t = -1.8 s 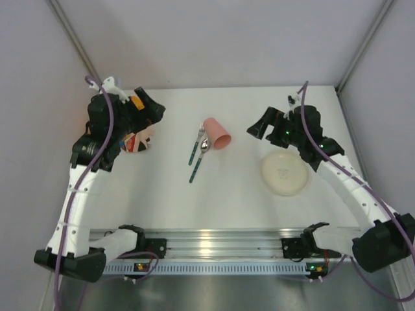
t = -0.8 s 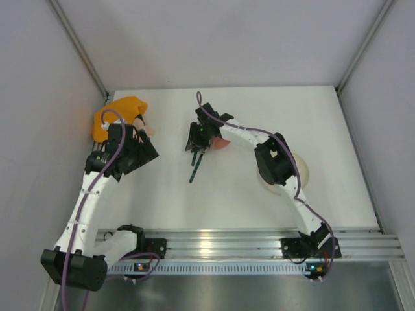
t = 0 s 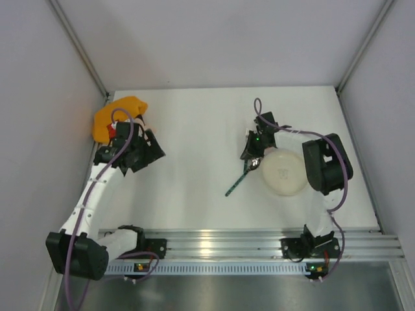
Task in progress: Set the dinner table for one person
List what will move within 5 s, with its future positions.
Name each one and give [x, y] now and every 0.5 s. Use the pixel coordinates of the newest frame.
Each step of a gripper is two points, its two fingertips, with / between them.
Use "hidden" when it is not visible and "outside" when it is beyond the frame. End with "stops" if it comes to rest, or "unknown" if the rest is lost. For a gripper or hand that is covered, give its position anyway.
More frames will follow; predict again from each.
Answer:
orange Mickey Mouse placemat: [124, 124] [124, 124] [127, 124] [177, 127] [203, 139] [206, 143] [206, 143] [206, 143] [203, 143] [201, 143] [198, 127]
pink cup: hidden [310, 116] [326, 95] [328, 89] [328, 90] [326, 94] [323, 99] [316, 104] [310, 109] [303, 112] [290, 115]
green-handled spoon: [244, 176] [257, 179] stops
green-handled fork: [246, 151] [260, 152] stops
robot's left gripper: [147, 164]/[164, 154] [137, 143]/[155, 134] [144, 128]/[144, 128] [164, 104]/[168, 104] [152, 158]/[171, 149] [181, 147]/[201, 145] [199, 155]/[217, 160] [203, 155]/[206, 156] [203, 140]/[203, 140] [200, 137]/[200, 137] [183, 128]/[183, 128]
robot's right gripper: [242, 157]/[242, 157] [248, 146]/[262, 148] [251, 145]/[267, 147] [251, 145]/[266, 147] [241, 141]/[257, 143] [221, 165]/[237, 164] [242, 174]/[259, 177] [242, 170]/[258, 174] [218, 160]/[232, 165] [211, 163]/[217, 164] [224, 155]/[224, 156]

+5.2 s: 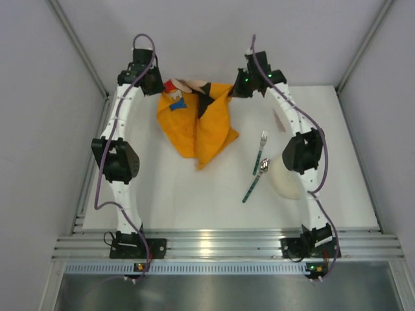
orange Mickey Mouse placemat: [196, 120] [201, 84] [201, 140] [202, 143] [202, 143] [199, 144] [194, 148] [194, 147] [195, 145] stops
pink cup: [284, 117] [278, 118] [274, 118] [281, 117] [285, 117] [289, 116] [293, 114] [294, 114] [293, 114] [289, 116] [286, 116]
robot's left gripper: [162, 91]/[162, 91] [121, 78]/[121, 78] [126, 163]/[149, 157] [137, 162]/[159, 154] [168, 155]/[185, 147] [144, 162]/[159, 151] [122, 179]/[139, 167] [118, 169]/[134, 155] [126, 170]/[142, 157] [152, 153]/[165, 141] [142, 151]/[154, 139]
robot's right gripper: [231, 95]/[231, 95] [258, 69]/[258, 69] [245, 180]/[245, 180] [237, 183]/[255, 182] [236, 178]/[253, 178] [234, 167]/[253, 167] [232, 148]/[251, 151] [237, 140]/[237, 140] [243, 126]/[243, 126] [240, 122]/[242, 123] [268, 85]/[277, 88]

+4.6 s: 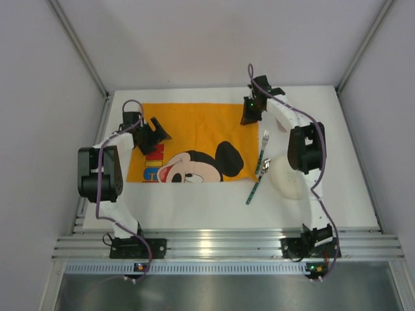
orange Mickey Mouse placemat: [195, 143] [191, 145] [186, 147] stops
pink cup: [288, 116] [286, 116] [283, 117] [282, 114] [278, 102] [259, 100] [239, 126] [239, 125] [234, 123] [230, 120] [231, 120]
robot's left gripper: [156, 149]/[170, 138] [140, 152]/[151, 139] [136, 158]/[149, 146] [131, 168]/[145, 154] [129, 162]/[143, 149] [134, 165]/[148, 152] [138, 164]/[152, 152] [140, 164]/[154, 152] [141, 164]/[155, 152] [144, 164]/[158, 153] [152, 166]/[167, 155]
robot's right gripper: [242, 123]/[244, 123] [281, 83]/[295, 89] [282, 113]/[295, 122] [278, 116]/[287, 126] [283, 105]/[284, 106] [236, 107]/[238, 107] [231, 129]/[239, 129] [219, 127]/[234, 127] [215, 112]/[231, 112] [226, 104]/[246, 104] [313, 149]/[330, 163]

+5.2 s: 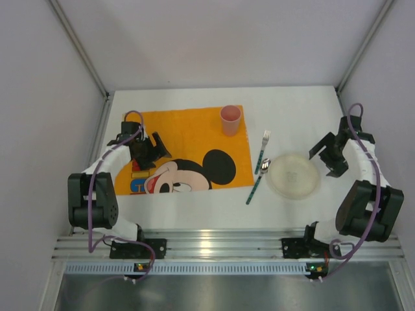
cream plate: [293, 176] [293, 176] [296, 174] [271, 74] [204, 121] [172, 142] [174, 148] stops
green-handled spoon: [259, 180] [259, 180] [259, 180] [259, 180] [259, 180] [259, 180] [259, 180] [259, 180] [259, 180] [264, 182] [267, 147]
robot's left gripper: [156, 166]/[170, 156] [156, 166]/[171, 157] [158, 164]/[173, 155] [154, 163]/[170, 154] [122, 166]/[141, 152] [119, 173]/[139, 160] [130, 171]/[149, 160] [138, 168]/[157, 157] stops
robot's right gripper: [313, 159]/[328, 174] [308, 188]/[316, 196] [315, 190]/[315, 190] [311, 89]/[311, 89] [204, 133]/[204, 133] [189, 136]/[198, 137] [232, 134]/[248, 136] [258, 173]/[270, 175] [255, 175]/[262, 176] [263, 176]/[265, 176] [269, 145]/[271, 145]

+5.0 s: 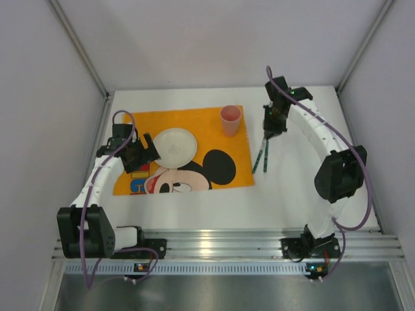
green-handled spoon: [267, 145] [210, 137] [211, 148] stops
green-handled fork: [261, 152] [261, 152] [261, 152] [261, 152] [260, 151] [259, 147] [261, 146] [262, 148] [261, 135] hidden hidden
robot's left gripper: [141, 167]/[160, 158] [142, 167]/[161, 158] [139, 168]/[159, 158] [141, 166]/[160, 157] [144, 165]/[162, 155] [147, 166]/[166, 156] [147, 164]/[166, 155] [188, 122]/[210, 124] [240, 130]/[256, 138] [252, 147]/[265, 157] [248, 148]/[250, 149]
robot's right gripper: [266, 137]/[268, 138] [208, 130]/[210, 129] [209, 142]/[212, 142] [204, 136]/[211, 136] [262, 136]/[271, 139] [257, 147]/[265, 150] [261, 148]/[262, 148] [261, 148]/[263, 149] [260, 132]/[262, 133] [260, 125]/[262, 126] [259, 131]/[261, 132]

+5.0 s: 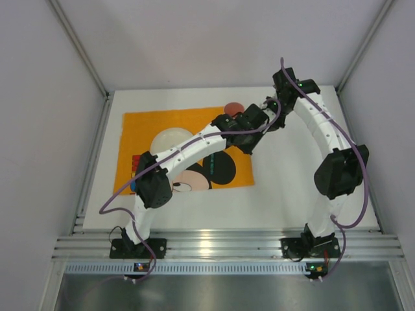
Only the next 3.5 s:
cream plate: [174, 148] [174, 148] [174, 148] [174, 148] [174, 148] [174, 148] [174, 148] [185, 144]
green-handled fork: hidden [266, 125] [183, 106] [145, 144] [150, 154] stops
robot's left gripper: [248, 148]/[250, 149] [252, 138]/[254, 140] [179, 124]/[182, 124] [145, 155]/[147, 154] [143, 169]/[151, 166] [118, 162]/[138, 153] [132, 164]/[148, 159] [141, 157]/[161, 156]
robot's right gripper: [259, 131]/[261, 132] [255, 115]/[274, 122] [276, 80]/[299, 90] [263, 103]/[285, 112] [261, 109]/[282, 118] [262, 112]/[283, 120] [261, 115]/[282, 123] [262, 119]/[282, 126]

